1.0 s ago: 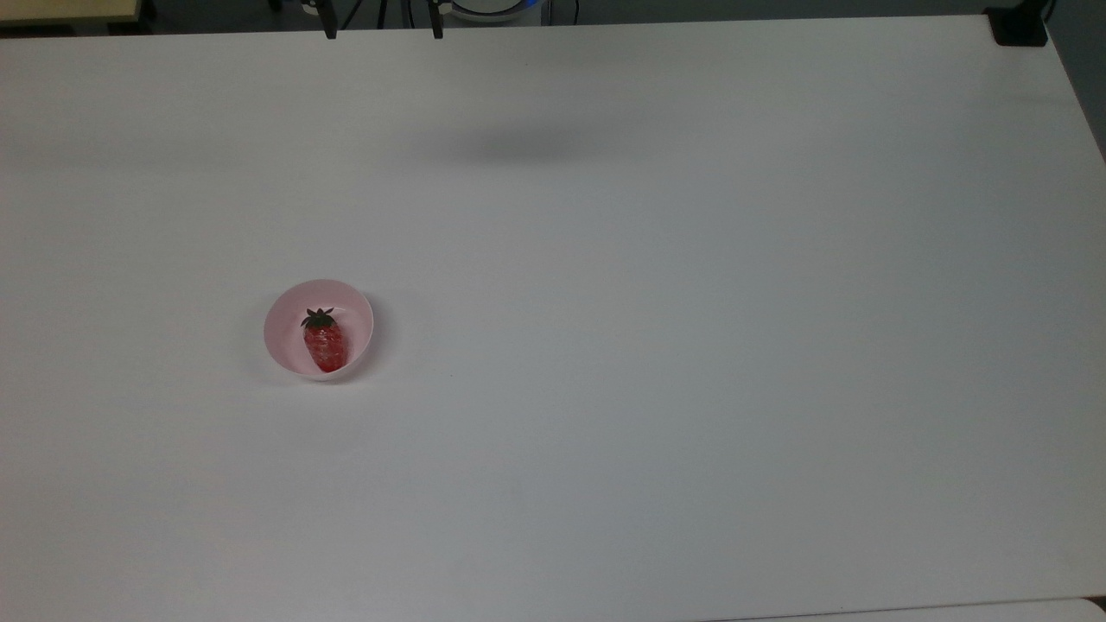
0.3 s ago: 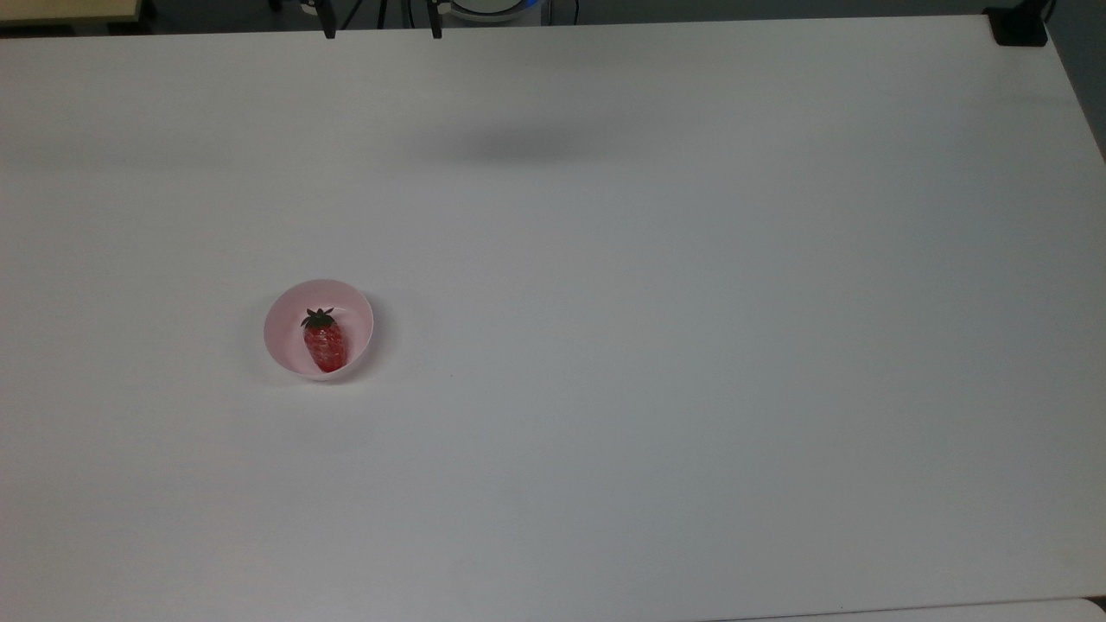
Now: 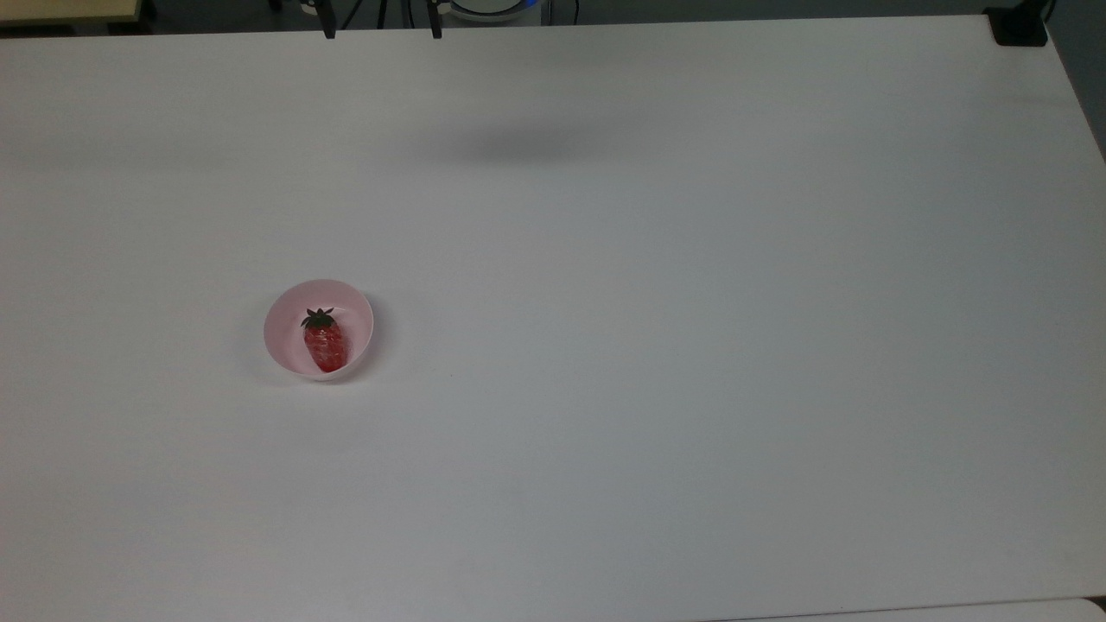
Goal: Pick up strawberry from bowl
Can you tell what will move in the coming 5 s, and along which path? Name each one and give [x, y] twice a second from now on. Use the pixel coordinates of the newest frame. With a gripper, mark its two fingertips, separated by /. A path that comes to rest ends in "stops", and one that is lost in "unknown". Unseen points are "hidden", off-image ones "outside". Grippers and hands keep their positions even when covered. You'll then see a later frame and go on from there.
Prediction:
red strawberry: [323, 340] [323, 340] [323, 340] [323, 340] [323, 340] [323, 340] [322, 340] [317, 338] [310, 341] [298, 343] [289, 345]
gripper: [335, 31]/[431, 30] [319, 28]/[415, 29] [261, 78]/[358, 74] [240, 196]/[326, 212] [269, 286]/[317, 304] [280, 321]/[332, 344] [279, 321]/[336, 346] [289, 323]/[340, 343] [307, 331]/[333, 341] [300, 331]/[326, 341] [272, 327]/[319, 347]

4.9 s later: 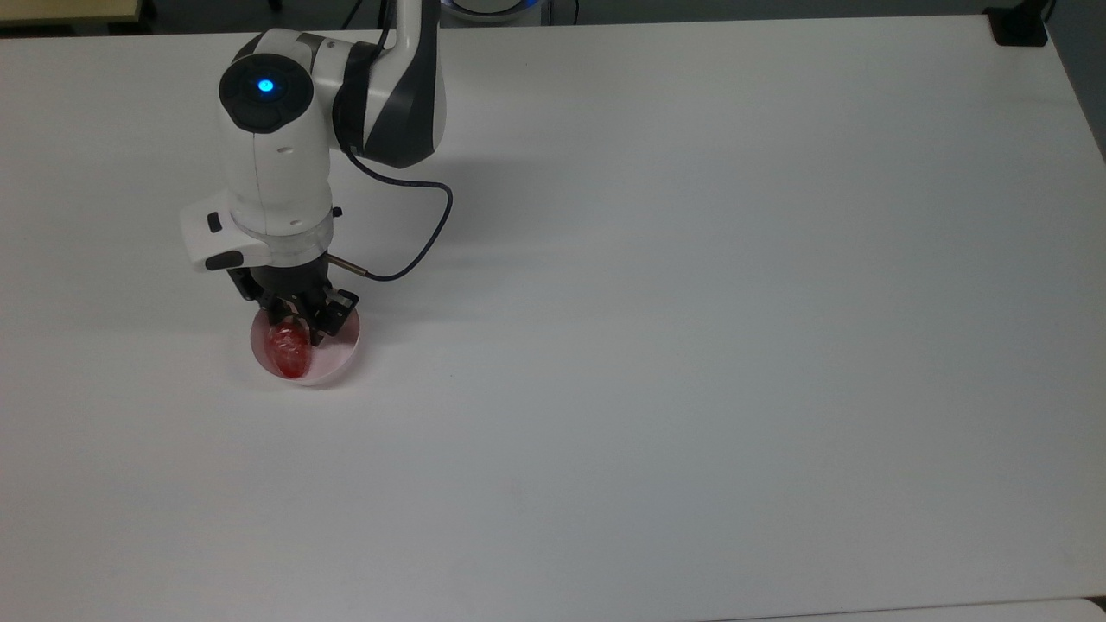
red strawberry: [290, 346] [286, 341] [273, 336] [262, 334] [268, 276] [299, 240] [271, 218] [213, 203] stops
pink bowl: [304, 335] [294, 326] [270, 323] stops
gripper: [280, 328]/[315, 343] [268, 327]/[320, 352] [263, 348]/[291, 362] [254, 348]/[282, 362] [237, 297]/[267, 312] [307, 254]/[339, 261] [252, 233]/[285, 235] [207, 231]/[239, 233] [172, 224]/[242, 235] [220, 128]/[301, 151] [326, 37]/[411, 61]

